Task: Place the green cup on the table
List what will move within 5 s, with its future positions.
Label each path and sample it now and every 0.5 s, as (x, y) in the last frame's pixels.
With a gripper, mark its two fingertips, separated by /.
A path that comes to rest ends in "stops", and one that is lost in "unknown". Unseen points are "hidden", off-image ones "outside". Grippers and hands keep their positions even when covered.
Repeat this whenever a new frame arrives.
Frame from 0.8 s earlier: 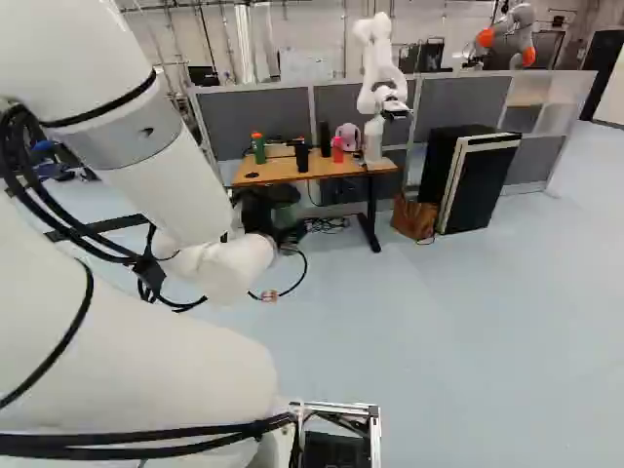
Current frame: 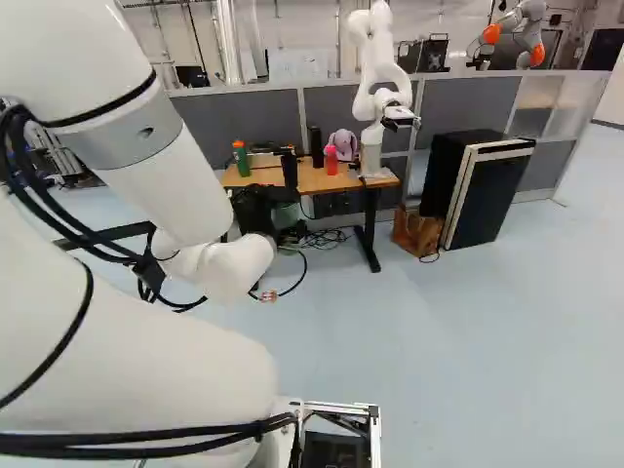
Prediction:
green cup: (286, 224) (286, 224) (286, 223) (289, 210) (292, 196) (296, 189) (300, 190) (305, 192) (308, 195) stops
black two-finger gripper: (297, 198)/(305, 229) (297, 197)/(305, 229) (297, 197)/(305, 228) (300, 185)/(307, 214) (303, 172)/(310, 200) (306, 167)/(312, 193) (310, 168)/(316, 193) (314, 171)/(319, 195) (317, 175)/(322, 198) (319, 175)/(326, 201) (321, 173)/(331, 202)

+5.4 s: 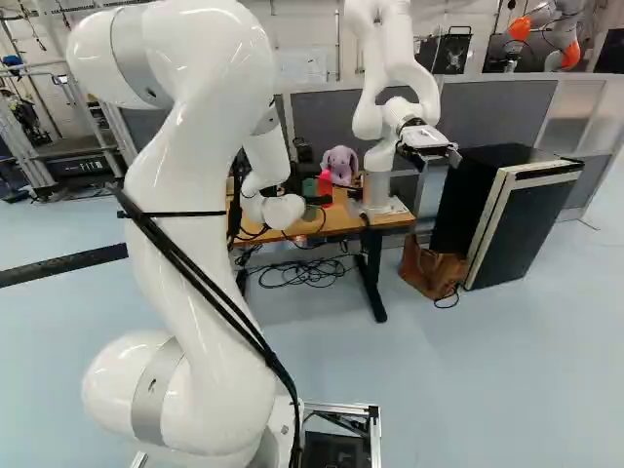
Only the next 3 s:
black two-finger gripper: (321, 171)/(331, 200) (319, 172)/(331, 204) (317, 175)/(330, 207) (316, 175)/(329, 209) (313, 176)/(326, 211) (308, 180)/(323, 217) (303, 184)/(320, 221)

